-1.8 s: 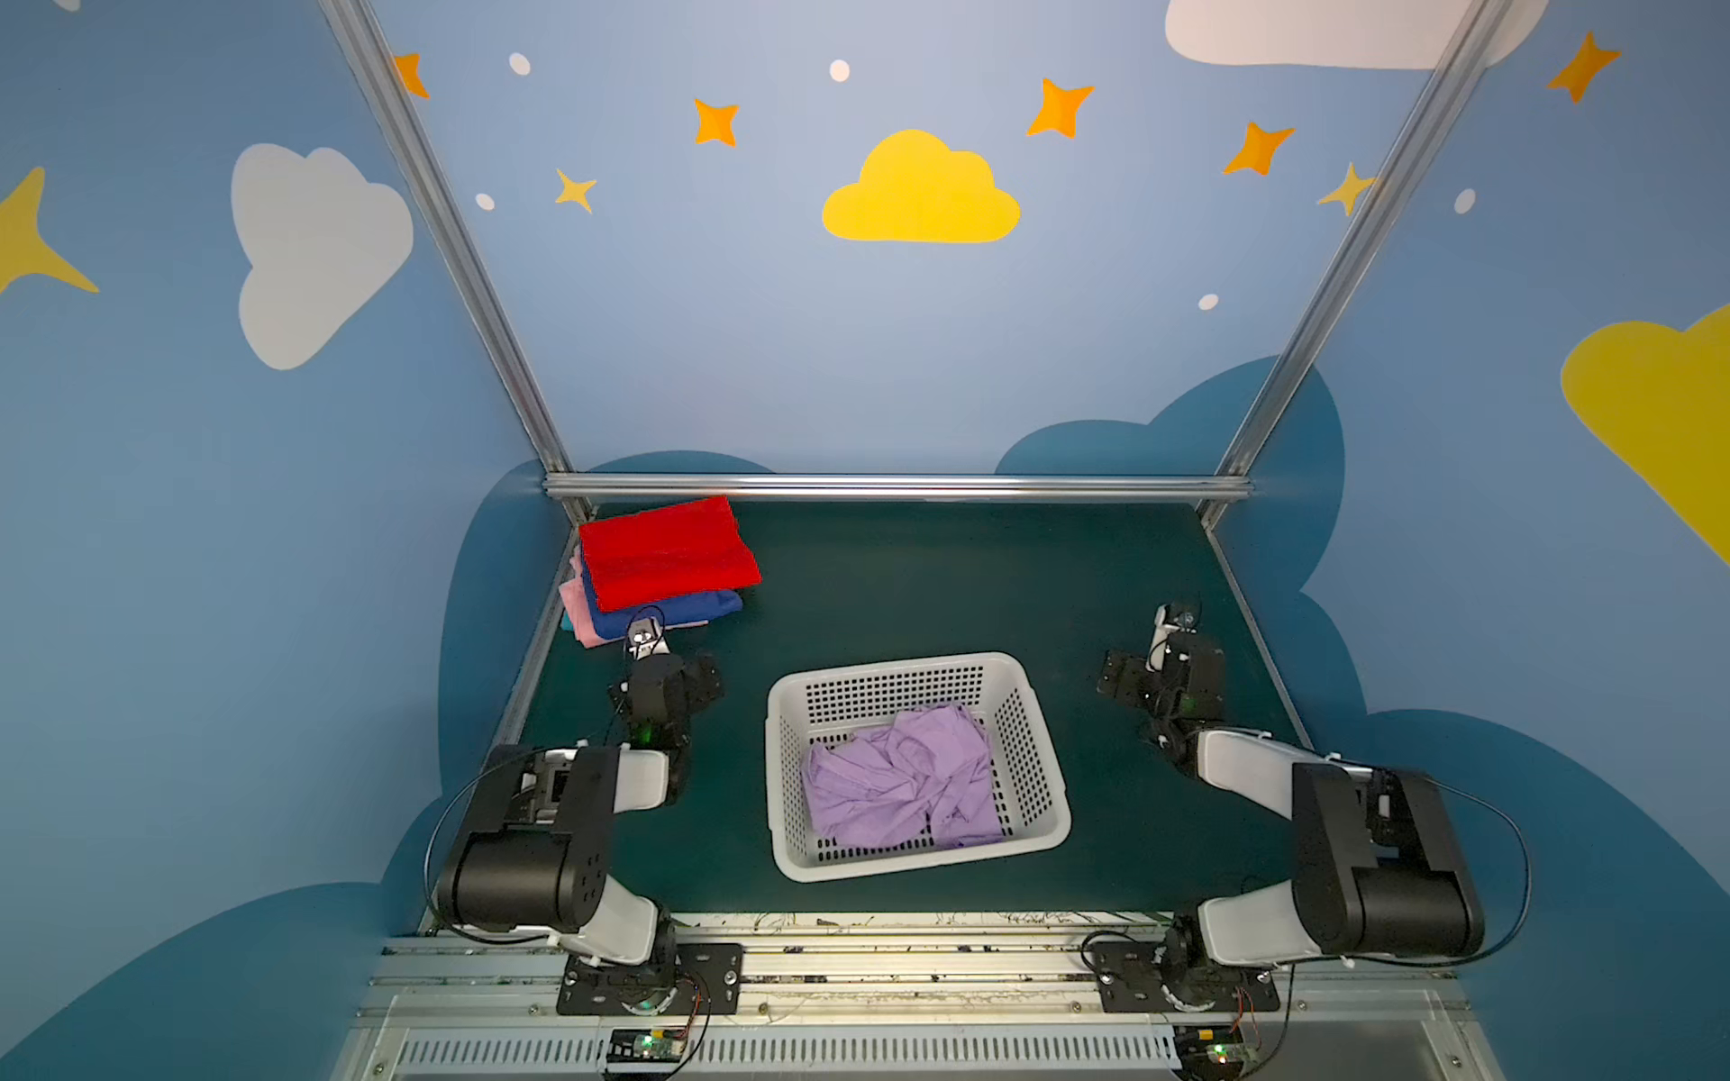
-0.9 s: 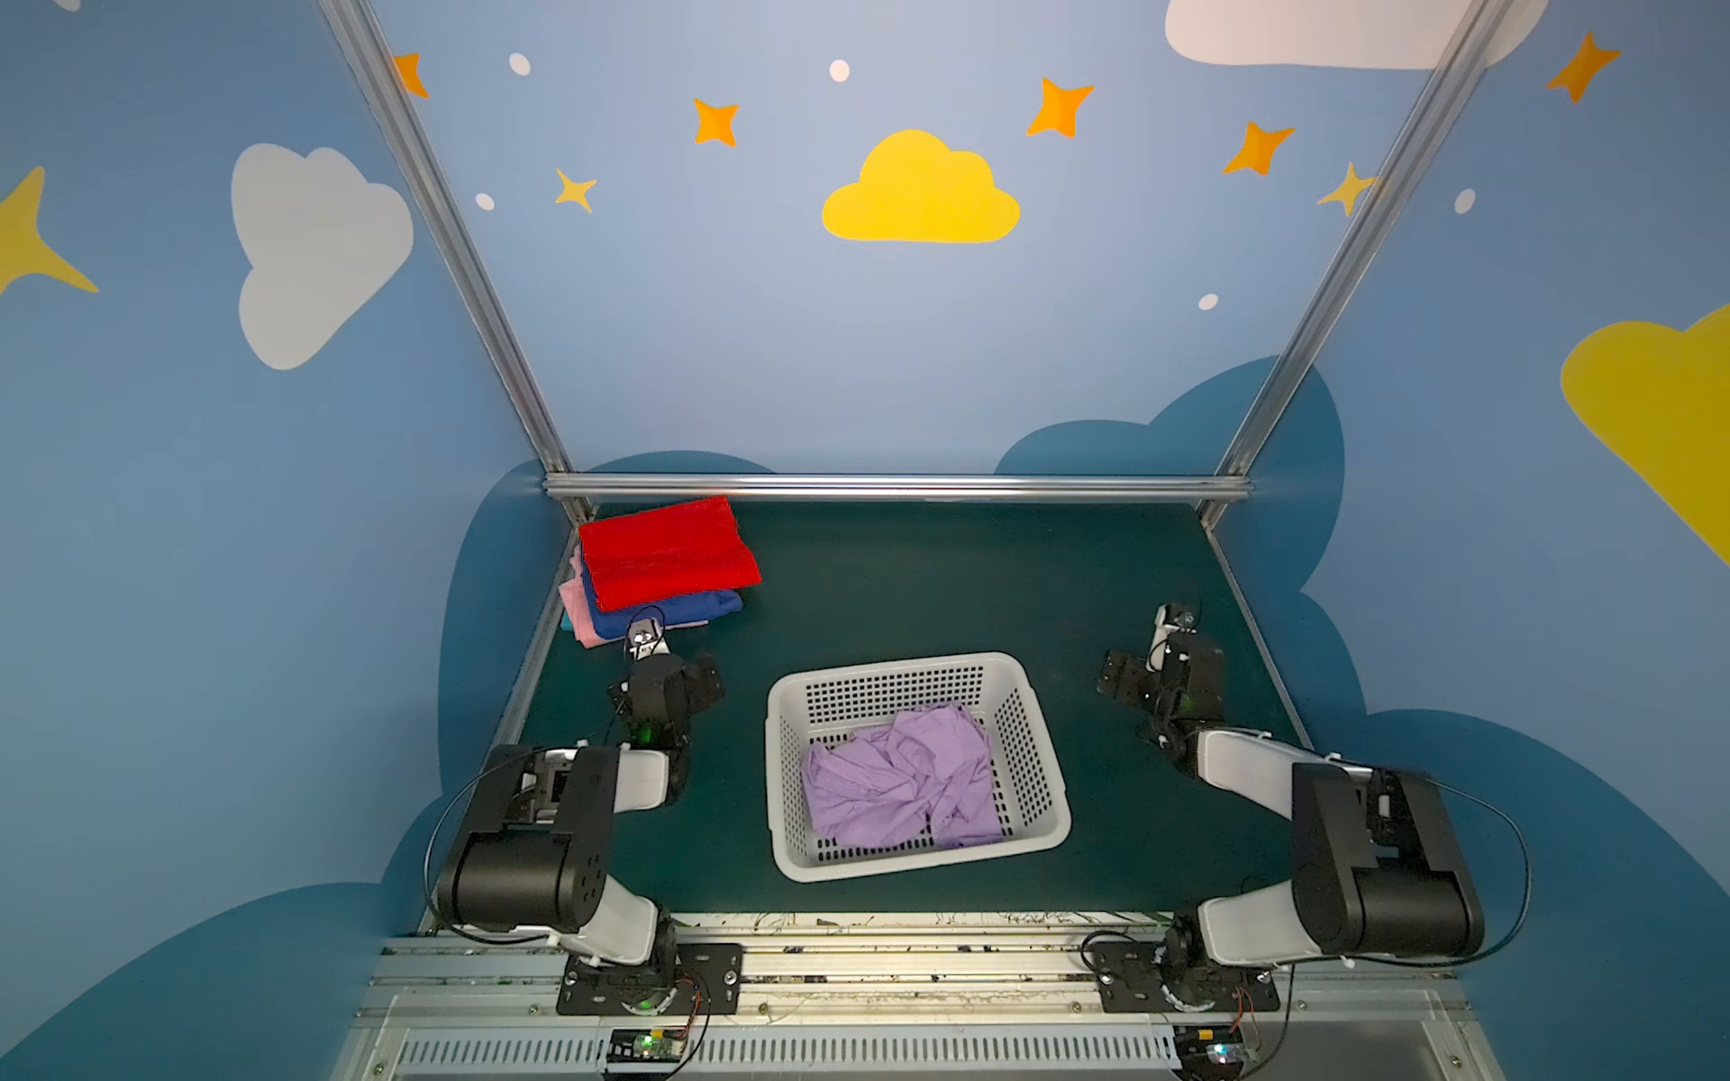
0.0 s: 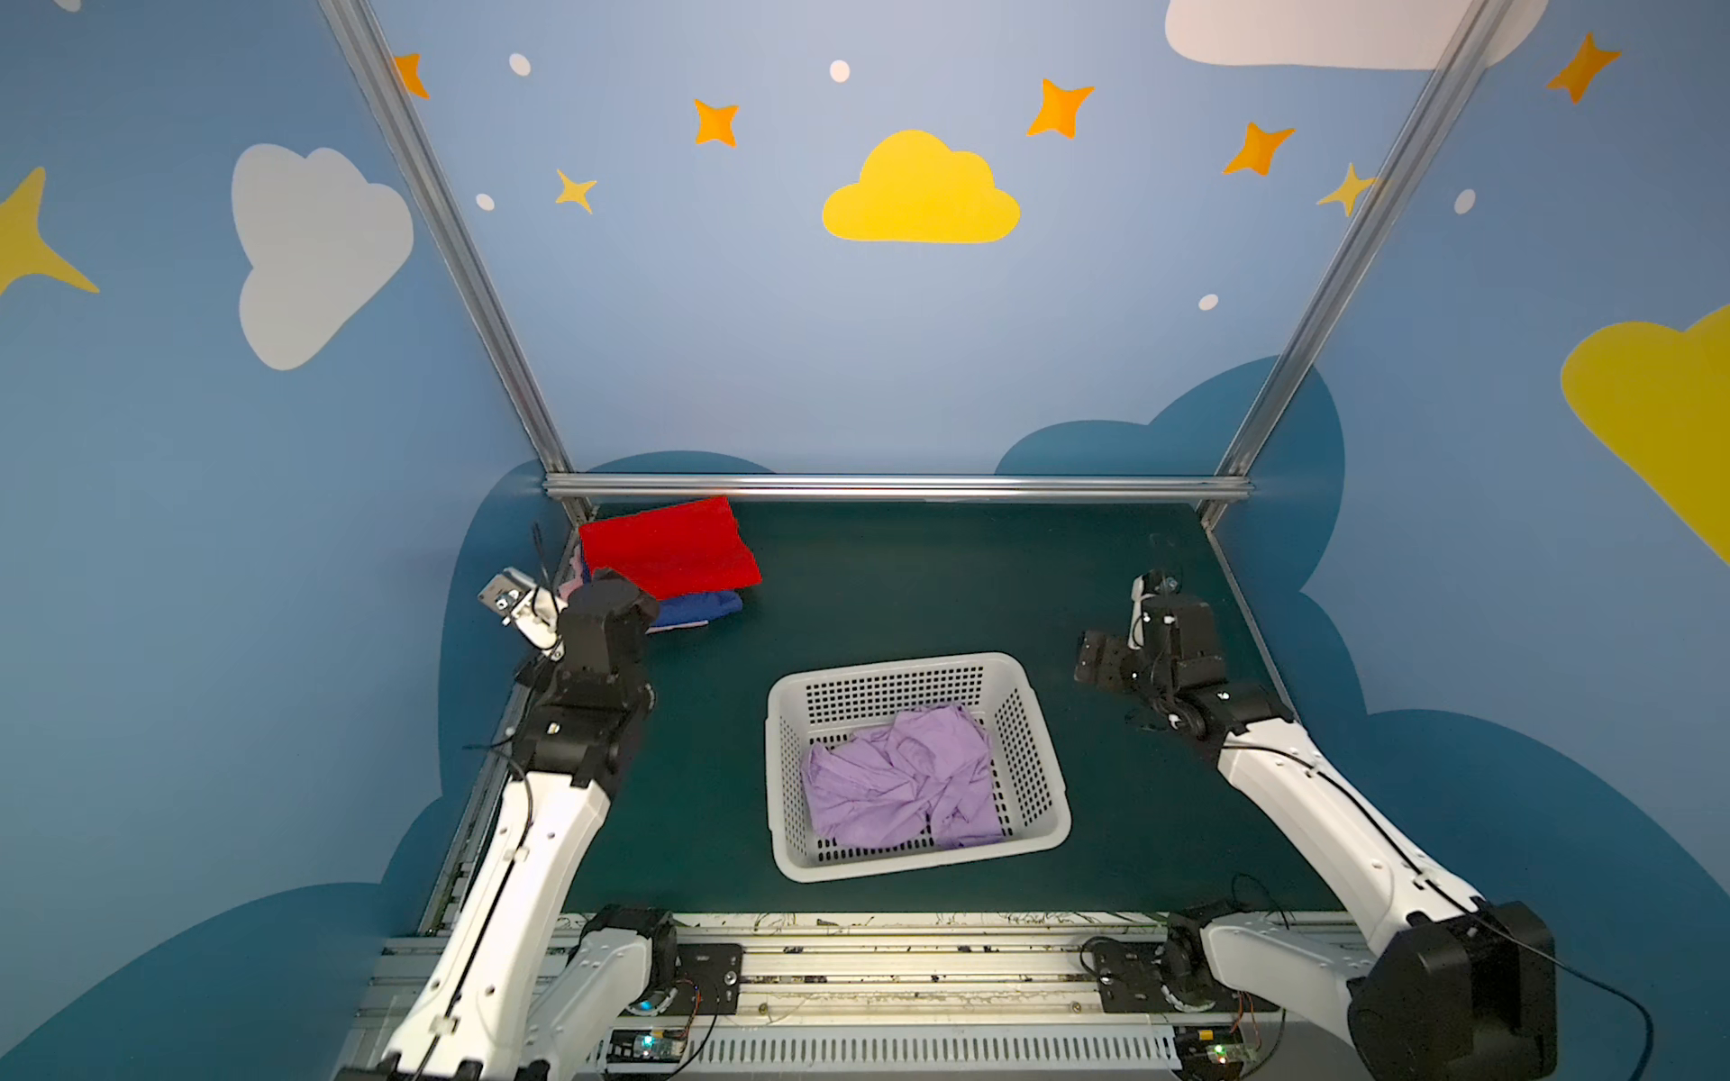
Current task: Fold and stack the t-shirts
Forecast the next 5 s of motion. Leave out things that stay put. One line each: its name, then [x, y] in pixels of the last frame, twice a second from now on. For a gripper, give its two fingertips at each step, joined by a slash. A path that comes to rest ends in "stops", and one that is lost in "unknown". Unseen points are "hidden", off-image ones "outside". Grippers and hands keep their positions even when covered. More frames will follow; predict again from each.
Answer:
white plastic basket: [914, 765] [914, 765] [946, 686] [978, 657] [1006, 612] [1030, 585] [1035, 579] [1049, 568] [1078, 561] [1126, 560] [1135, 559]
purple t-shirt: [903, 781] [903, 781] [935, 708] [968, 676] [1001, 631] [1028, 602] [1026, 593] [1042, 581] [1068, 575] [1111, 573] [1116, 575]
left gripper: [638, 592]/[654, 611] [681, 678]/[697, 705] [730, 724]/[746, 751] [816, 708]/[830, 732] [949, 665]/[956, 687] [1000, 637]/[1007, 659] [891, 600]/[899, 622] [898, 572]/[904, 592] [951, 565]/[954, 584] [1002, 577]/[1007, 596] [978, 571]/[989, 597]
right gripper: [1087, 638]/[1076, 678] [1022, 700]/[1019, 727] [1060, 670]/[1060, 684] [1087, 627]/[1087, 640] [1080, 690]/[1087, 719] [1061, 709]/[1061, 737] [1029, 657]/[1026, 684] [1079, 612]/[1075, 638] [1118, 583]/[1112, 607] [1123, 562]/[1116, 589] [1117, 549]/[1111, 574]

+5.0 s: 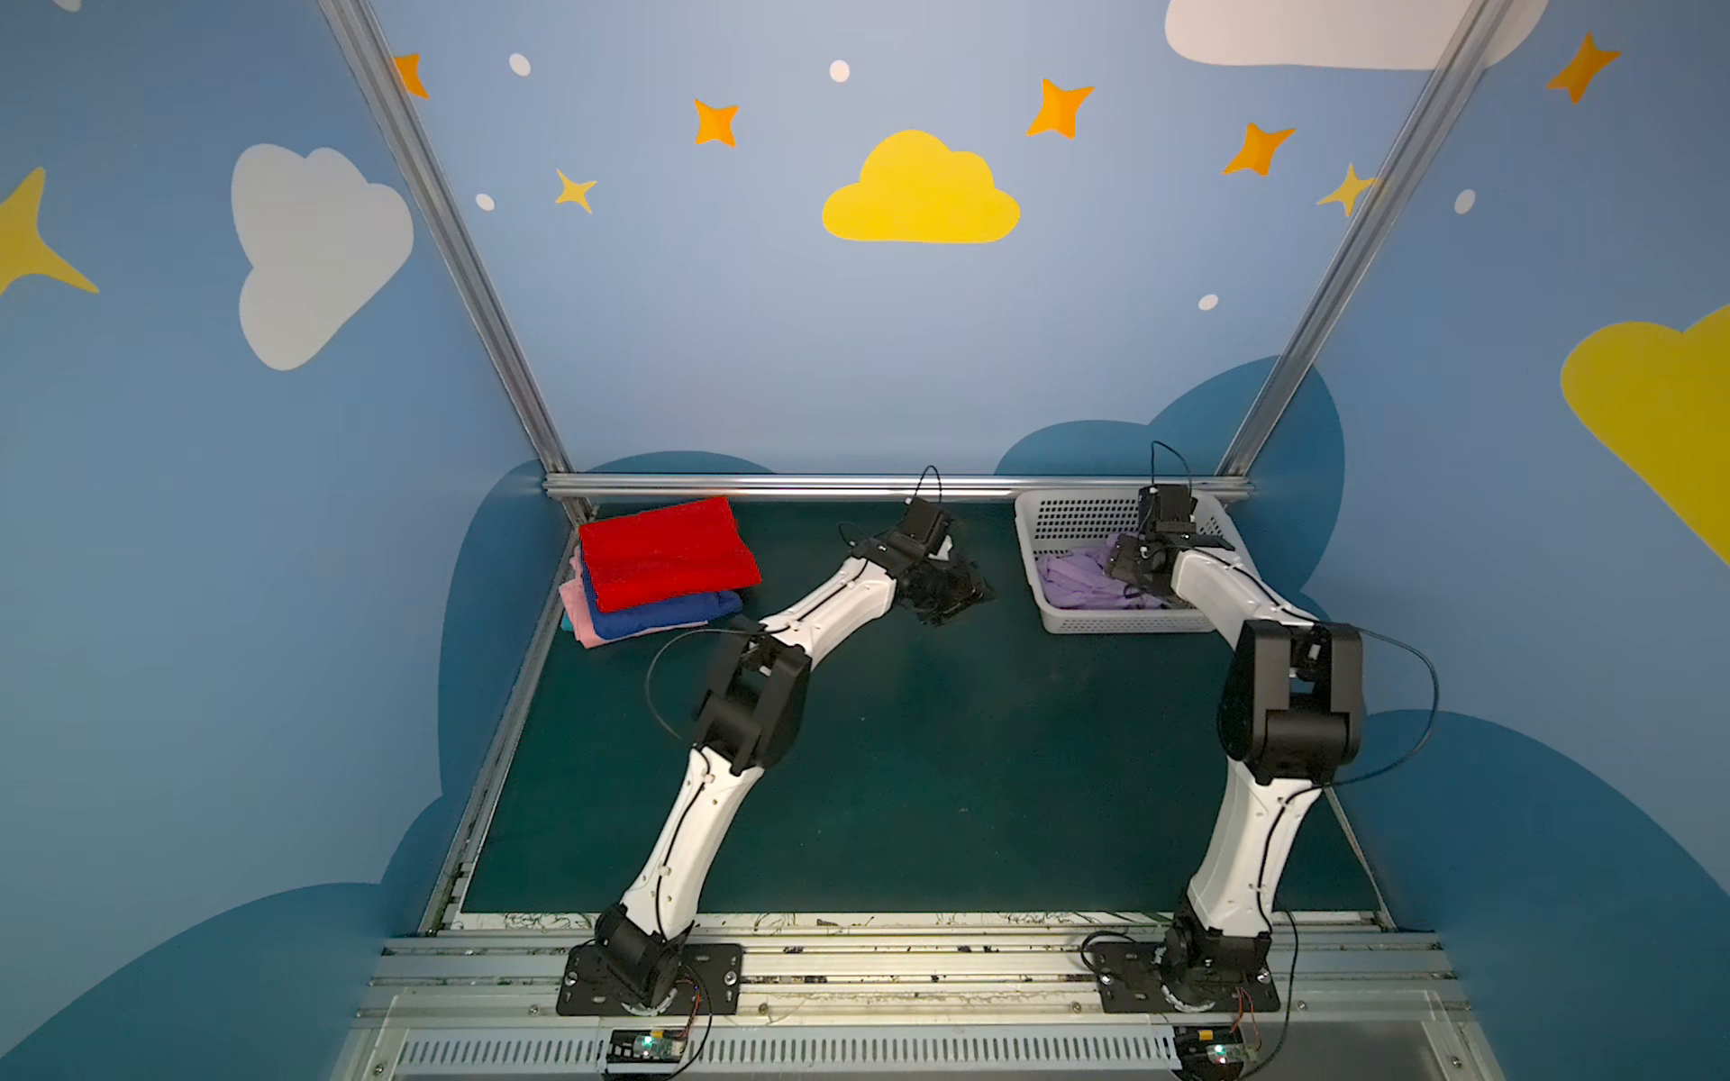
purple t-shirt: [1116, 576] [1116, 576] [1116, 570] [1080, 494] [1076, 517] [1116, 684] [1136, 770] [1133, 763] [1077, 709] [1021, 665] [1007, 664]
left gripper: [976, 570]/[987, 597] [844, 608]/[860, 633] [821, 615]/[838, 639] [812, 611]/[828, 636] [796, 624]/[810, 648] [806, 622]/[819, 647] [812, 623]/[826, 647] [815, 624]/[828, 649] [824, 624]/[838, 651] [891, 600]/[902, 635] [934, 578]/[941, 610]
right gripper: [1116, 549]/[1111, 573] [1124, 541]/[1124, 553] [1117, 511]/[1117, 521] [1089, 429]/[1087, 442] [1165, 417]/[1163, 430] [1126, 564]/[1124, 576] [1103, 626]/[1101, 637] [1089, 599]/[1087, 609] [1029, 571]/[1028, 582] [1033, 546]/[1033, 557] [1036, 544]/[1036, 555]

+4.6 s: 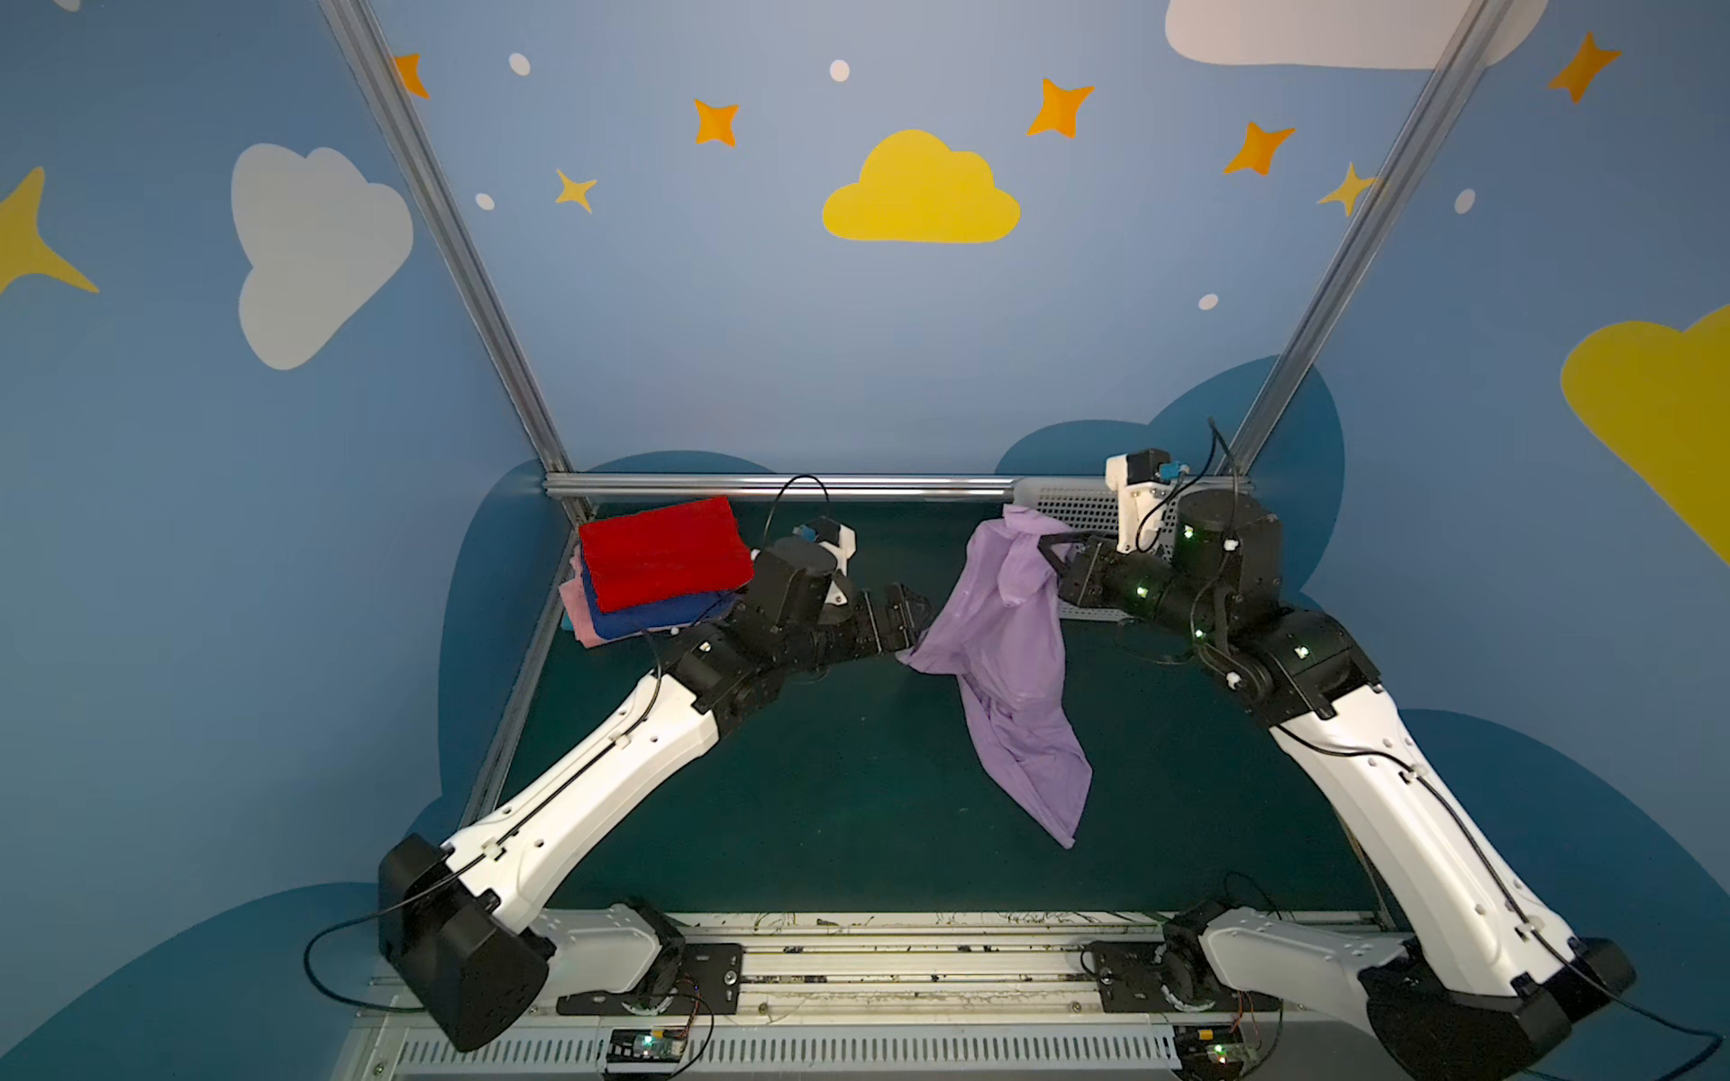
purple t-shirt: [1008, 657] [1006, 667] [1004, 676] [1000, 681] [990, 680] [950, 673] [903, 691] [904, 698] [890, 679] [877, 661] [873, 680]
left gripper: [914, 592]/[925, 630] [941, 573]/[948, 603] [968, 555]/[970, 577] [981, 549]/[981, 564] [969, 550]/[969, 559] [888, 530]/[888, 541] [872, 555]/[872, 565] [844, 575]/[844, 586] [810, 574]/[811, 586] [775, 573]/[778, 586] [796, 588]/[799, 614]
right gripper: [1041, 540]/[1041, 551] [1034, 545]/[1034, 556] [1028, 549]/[1028, 560] [1026, 546]/[1026, 557] [1030, 541]/[1032, 553] [1042, 570]/[1055, 595] [986, 642]/[993, 669] [921, 633]/[931, 656] [973, 595]/[979, 612] [1026, 557]/[1027, 568] [974, 574]/[974, 585]

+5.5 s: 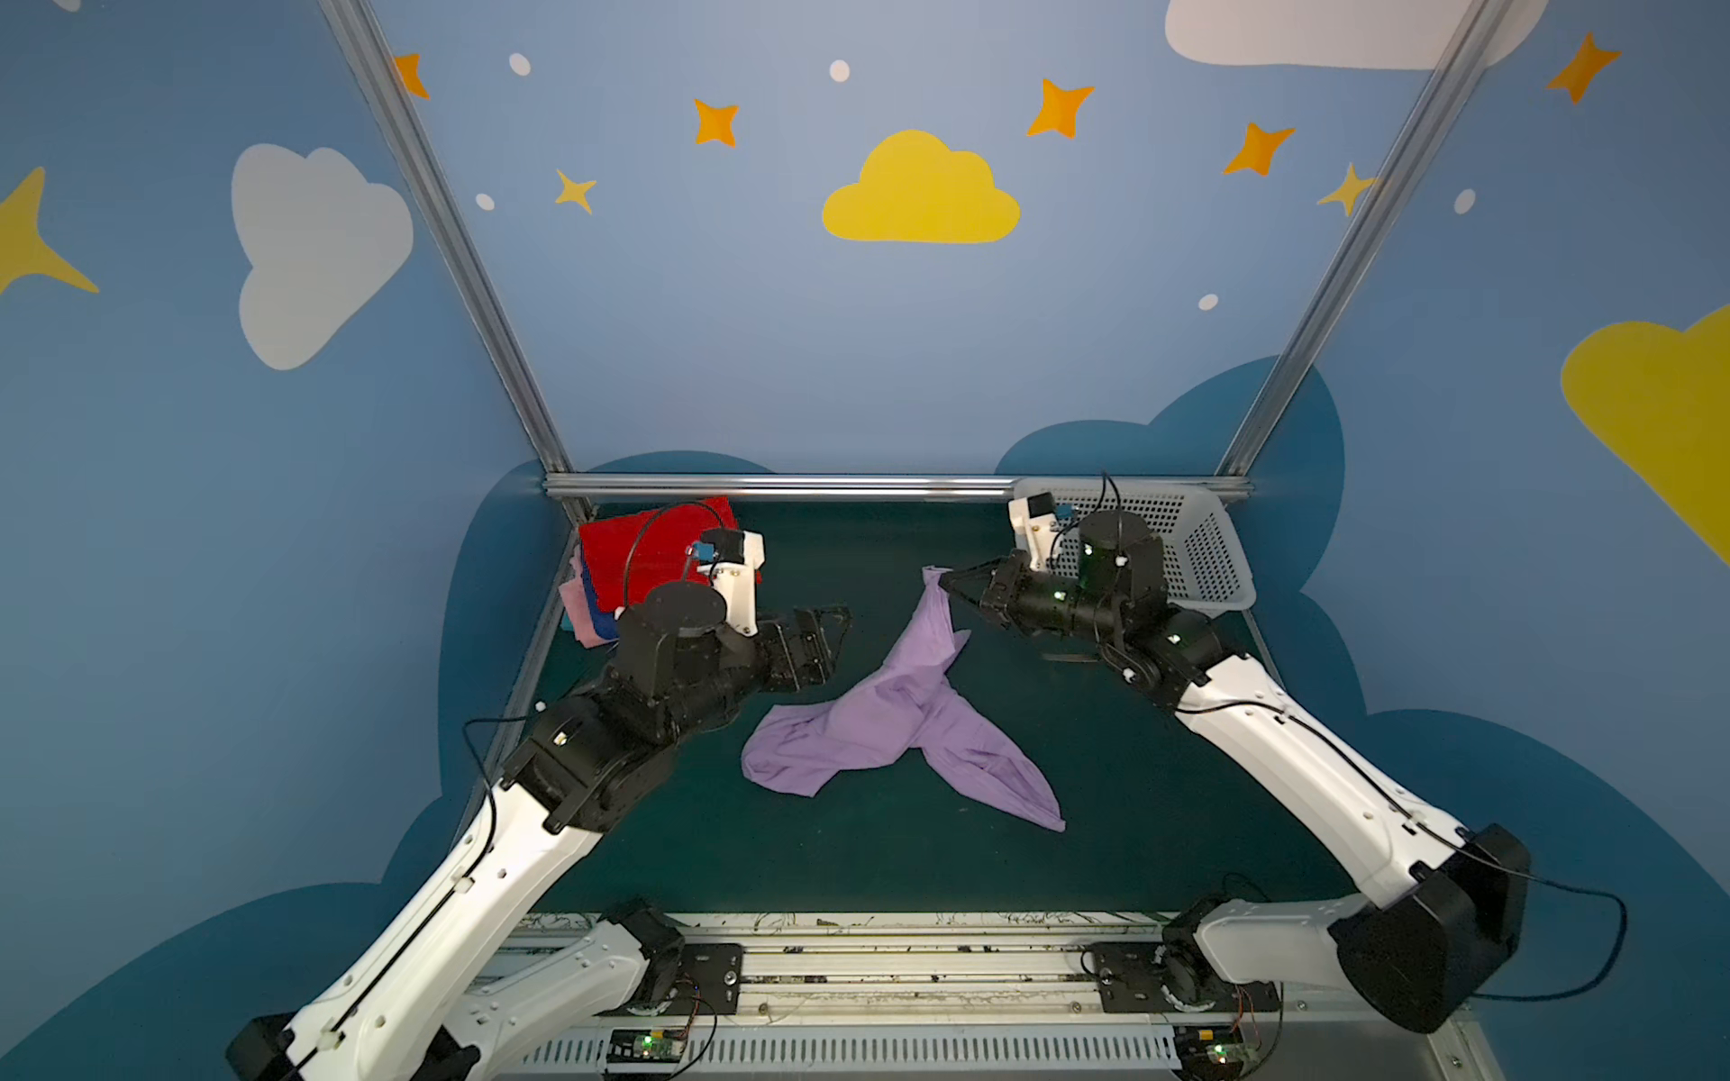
purple t-shirt: [895, 713] [895, 713] [893, 713] [884, 710] [851, 703] [806, 725] [808, 713] [800, 703] [792, 711] [770, 705] [839, 569]
left gripper: [846, 613]/[841, 654] [932, 627]/[924, 668] [938, 589]/[936, 627] [887, 581]/[890, 597] [765, 593]/[768, 606] [741, 598]/[744, 611] [731, 601]/[734, 615] [700, 597]/[703, 611] [716, 605]/[719, 619] [705, 592]/[708, 605] [668, 587]/[673, 600]
right gripper: [941, 573]/[941, 584] [914, 564]/[914, 572] [913, 562]/[913, 570] [946, 575]/[950, 600] [1000, 659]/[1000, 689] [924, 745]/[916, 775] [934, 699]/[930, 715] [1030, 611]/[1033, 635] [889, 705]/[878, 740] [811, 703]/[805, 719] [963, 536]/[962, 547]

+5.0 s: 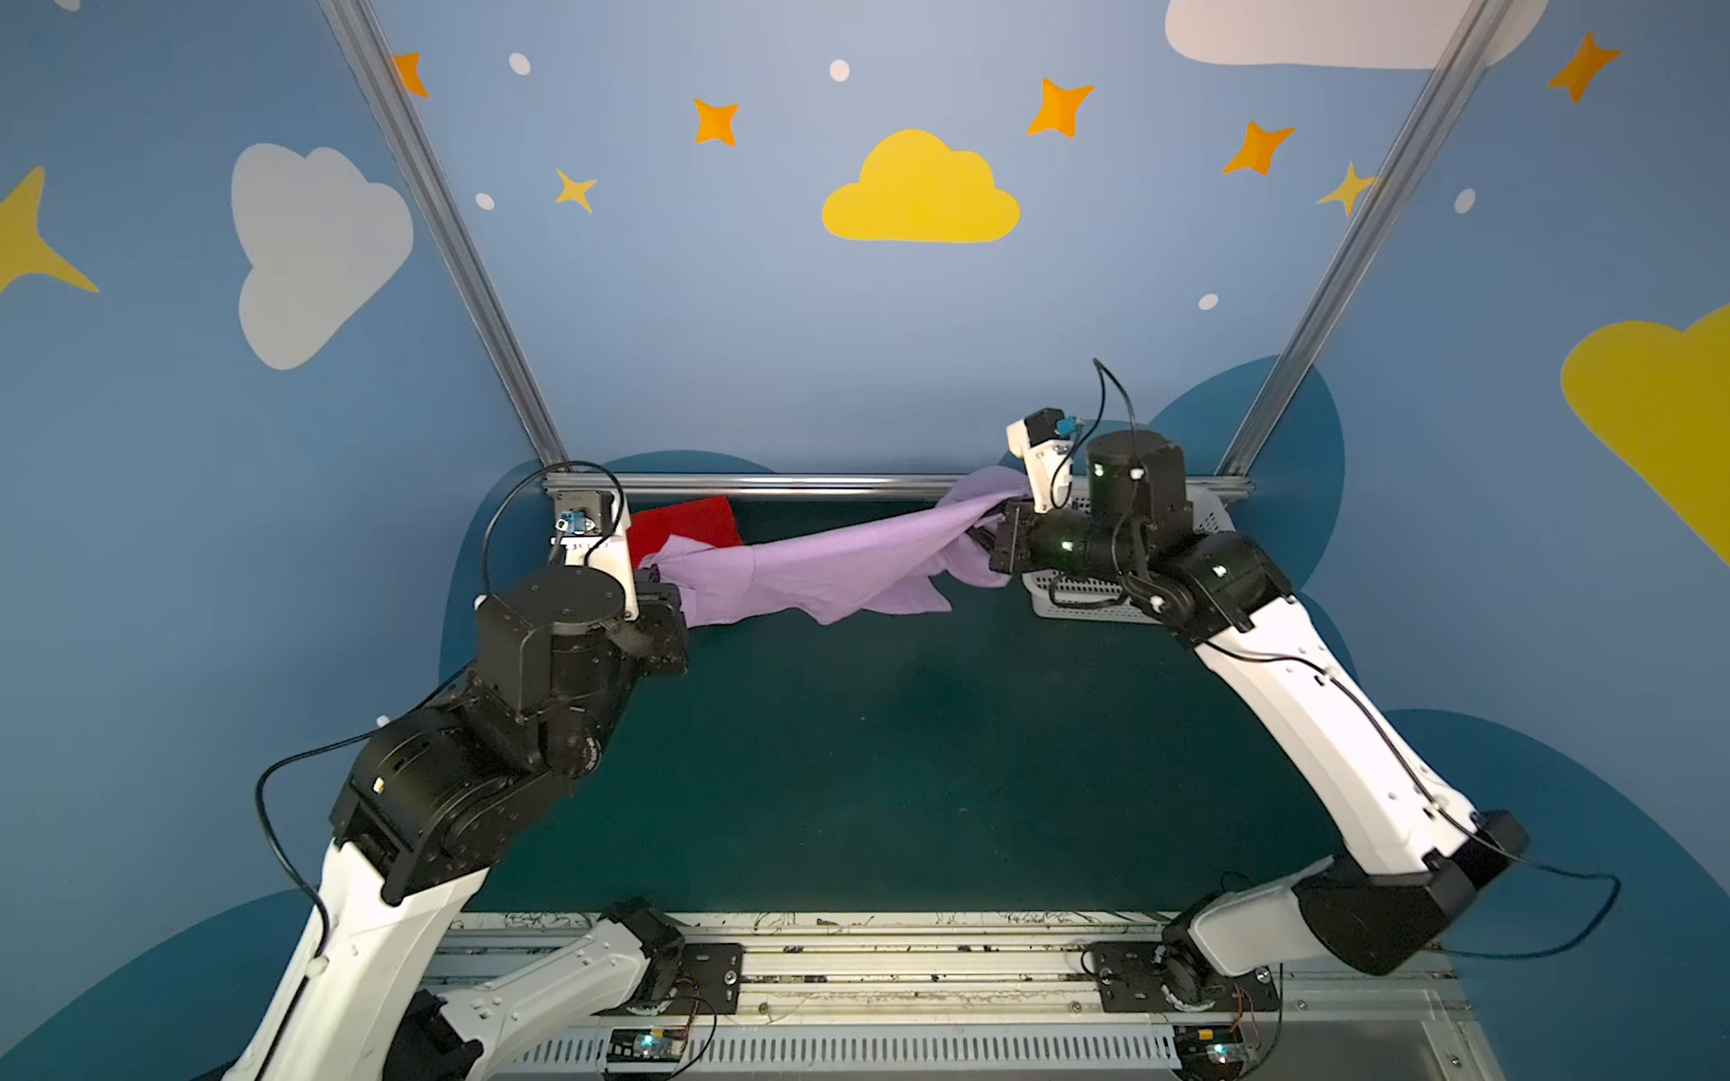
purple t-shirt: [843, 559] [862, 719] [838, 687] [858, 636] [854, 677] [819, 703] [820, 709] [835, 684] [905, 457] [889, 595] [876, 692]
left gripper: [665, 586]/[670, 600] [714, 568]/[716, 581] [768, 503]/[770, 517] [792, 444]/[795, 458] [775, 511]/[778, 524] [728, 549]/[730, 563] [701, 559]/[704, 572] [713, 549]/[715, 563] [741, 435]/[743, 449] [719, 478]/[722, 492] [703, 614]/[705, 625]
right gripper: [973, 524]/[973, 535] [911, 689]/[903, 711] [898, 702]/[898, 723] [912, 664]/[920, 685] [951, 676]/[956, 706] [946, 716]/[945, 750] [909, 705]/[899, 731] [927, 652]/[922, 667] [1027, 419]/[1027, 430] [1003, 557]/[1003, 568] [976, 692]/[971, 709]

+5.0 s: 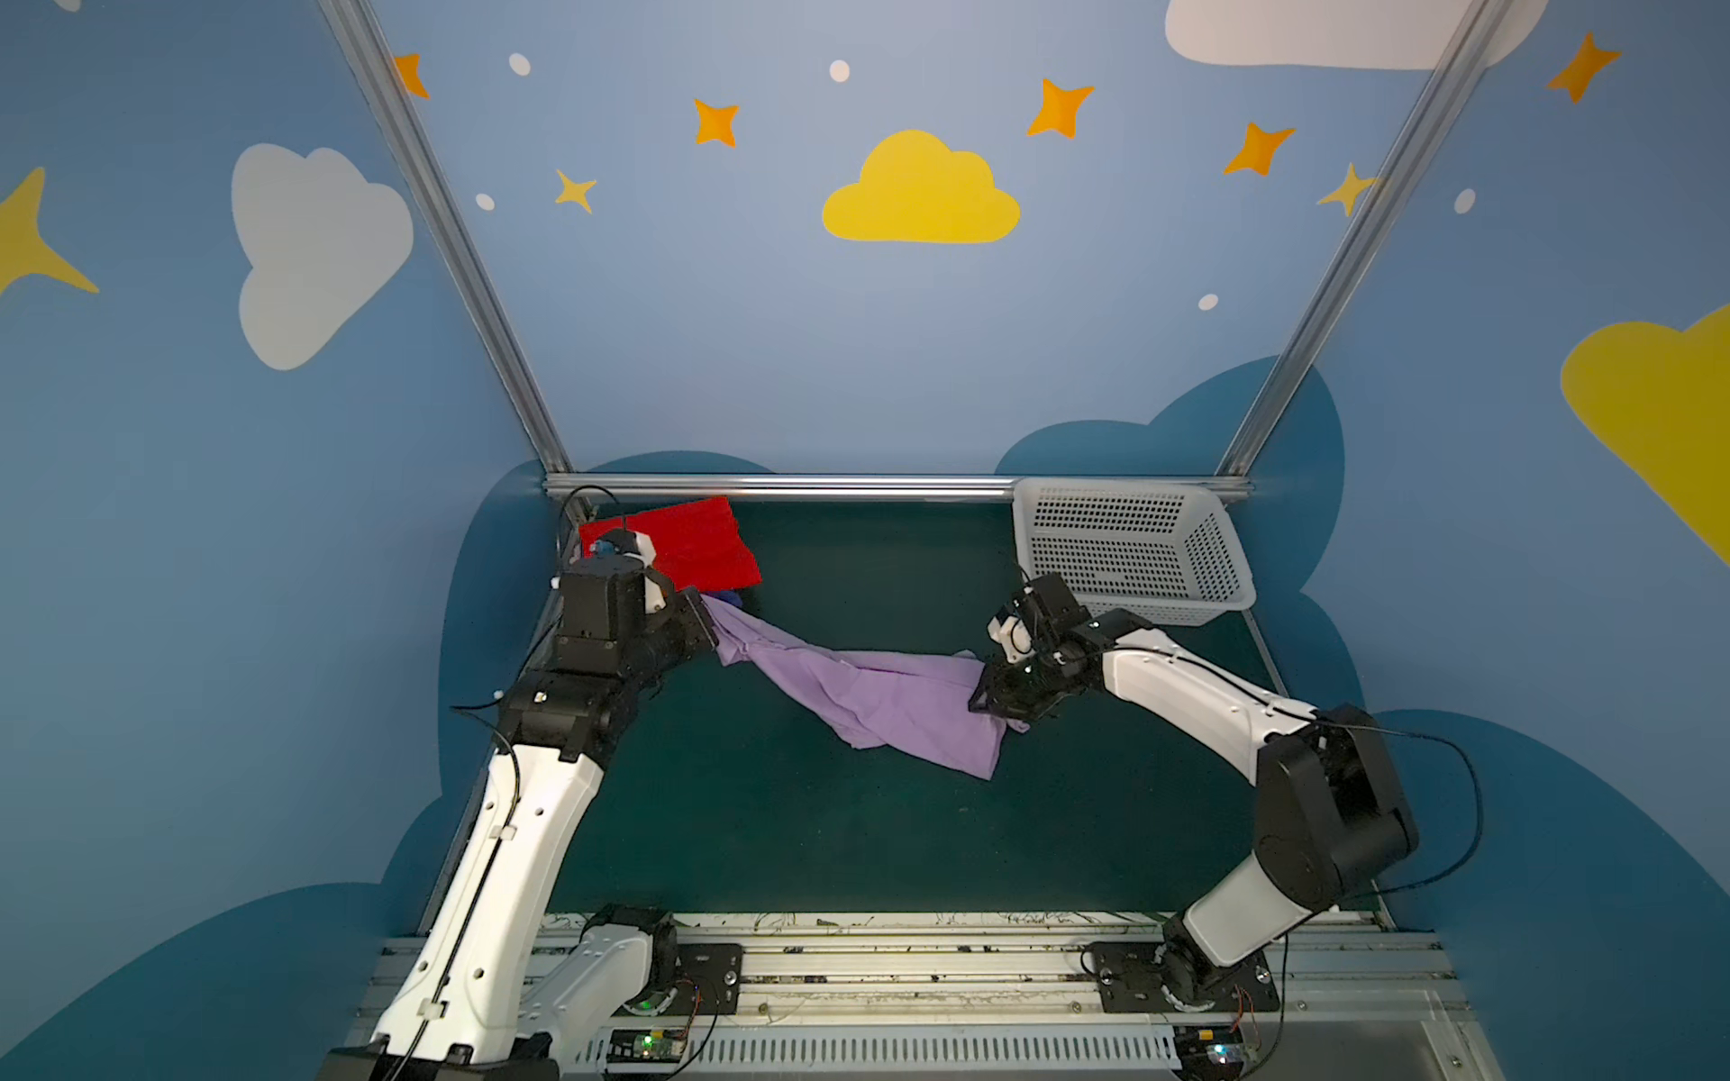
purple t-shirt: [876, 692] [874, 696] [873, 697] [884, 699] [890, 666] [896, 612] [906, 501] [897, 564] [897, 696] [896, 710] [895, 719]
left gripper: [703, 613]/[705, 624] [703, 628]/[705, 639] [703, 632]/[705, 643] [701, 630]/[703, 641] [714, 583]/[716, 593] [728, 518]/[731, 529] [716, 450]/[719, 461] [709, 595]/[712, 606] [711, 772]/[715, 784] [714, 748]/[724, 768] [730, 703]/[741, 735]
right gripper: [976, 692]/[970, 708] [984, 694]/[979, 721] [987, 677]/[984, 702] [1016, 686]/[1015, 702] [1022, 607]/[1022, 620] [1029, 502]/[1029, 513] [1100, 434]/[1100, 445] [1124, 606]/[1124, 617] [1117, 798]/[1117, 811] [1125, 767]/[1123, 795] [1111, 730]/[1108, 768]

